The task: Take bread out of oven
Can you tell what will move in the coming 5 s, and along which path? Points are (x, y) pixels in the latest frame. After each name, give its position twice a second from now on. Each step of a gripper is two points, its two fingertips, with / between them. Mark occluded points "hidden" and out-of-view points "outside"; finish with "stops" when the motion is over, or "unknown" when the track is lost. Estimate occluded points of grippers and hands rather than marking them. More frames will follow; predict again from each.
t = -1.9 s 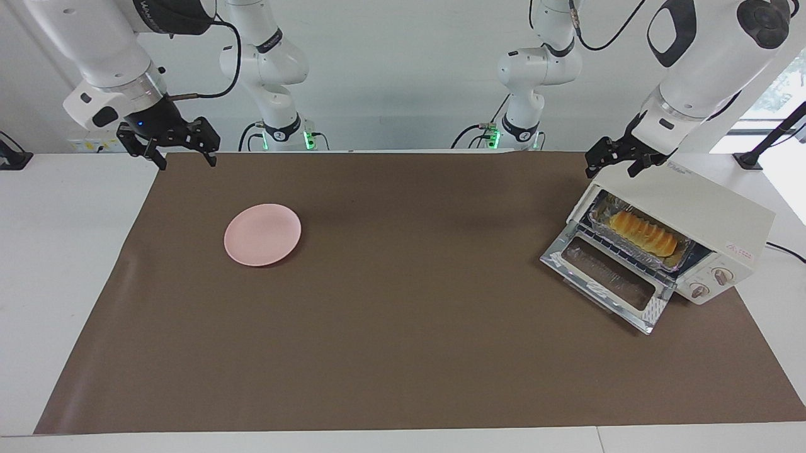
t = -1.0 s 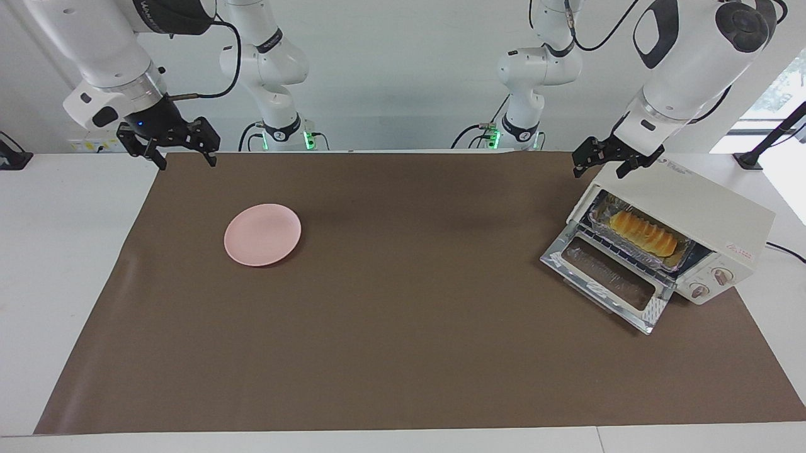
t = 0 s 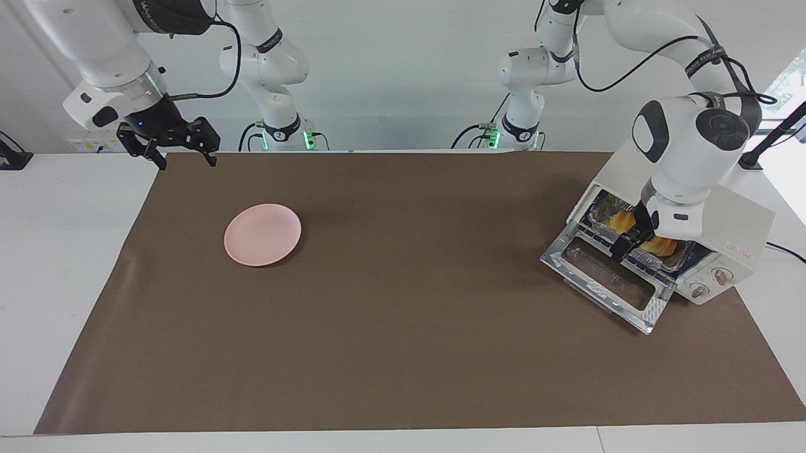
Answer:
foil tray: (640, 233) (640, 233) (640, 233) (638, 236) (642, 248) (545, 263) (477, 254) (429, 257) stops
yellow ridged bread: (644, 233) (644, 233) (644, 233) (643, 237) (646, 251) (542, 270) (475, 261) (429, 264) stops
robot's left gripper: (619, 259)/(647, 239) (608, 259)/(633, 237) (598, 253)/(622, 233) (601, 249)/(610, 241) (605, 248)/(606, 247) (499, 248)/(499, 248) (424, 231)/(425, 231) (404, 239)/(405, 239) (415, 245)/(439, 244) (540, 230)/(577, 219) (594, 194)/(634, 192)
robot's right gripper: (164, 166)/(211, 163) (164, 166)/(211, 163) (164, 166)/(211, 163) (164, 166)/(211, 163) (164, 166)/(211, 163) (164, 166)/(211, 163) (164, 166)/(211, 163) (168, 164)/(215, 161) (170, 162)/(216, 158) (191, 162)/(236, 160) (275, 183)/(316, 186)

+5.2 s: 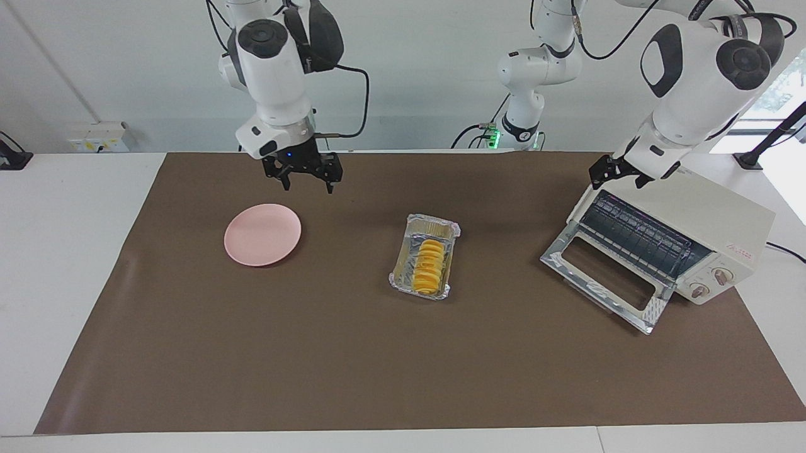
foil tray: (426, 257) (426, 257) (426, 257) (426, 257) (424, 259) (383, 274) (325, 294) (276, 313) (255, 322) stops
yellow ridged bread: (428, 266) (428, 266) (428, 266) (428, 266) (426, 268) (385, 282) (327, 303) (280, 323) (264, 331) stops
robot's left gripper: (596, 181)/(637, 179) (585, 168)/(626, 167) (579, 170)/(618, 170) (584, 164)/(624, 165) stops
robot's right gripper: (298, 193)/(337, 196) (359, 227)/(393, 234) (379, 243)/(411, 252) (385, 249)/(403, 255) (398, 257)/(399, 257) (369, 265)/(369, 265) (271, 292)/(271, 292) (241, 318)/(241, 318) (226, 327)/(227, 326) (218, 318)/(244, 312) (224, 307)/(265, 299)

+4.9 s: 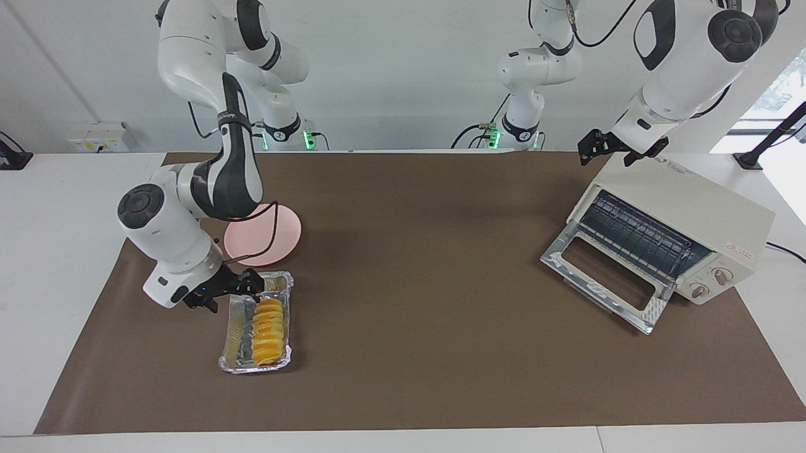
yellow ridged bread: (267, 331) (267, 331) (267, 331) (265, 336) (258, 320) (251, 302) (250, 267) (257, 233) (264, 231) stops
robot's right gripper: (223, 307)/(263, 299) (233, 317)/(273, 309) (245, 322)/(284, 314) (253, 322)/(268, 320) (256, 320)/(260, 319) (248, 297)/(252, 296) (245, 244)/(249, 243) (256, 209)/(260, 208) (263, 214)/(267, 213) (266, 223)/(270, 222) (244, 211)/(273, 208)

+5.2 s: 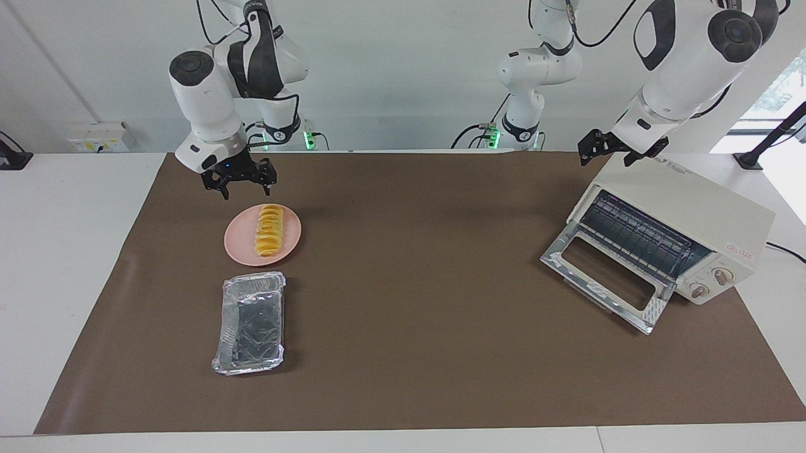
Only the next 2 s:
robot's right gripper: (229, 198)/(266, 195) (197, 179)/(239, 173) (167, 154)/(212, 147) (160, 162)/(206, 157) (152, 160)/(199, 155)

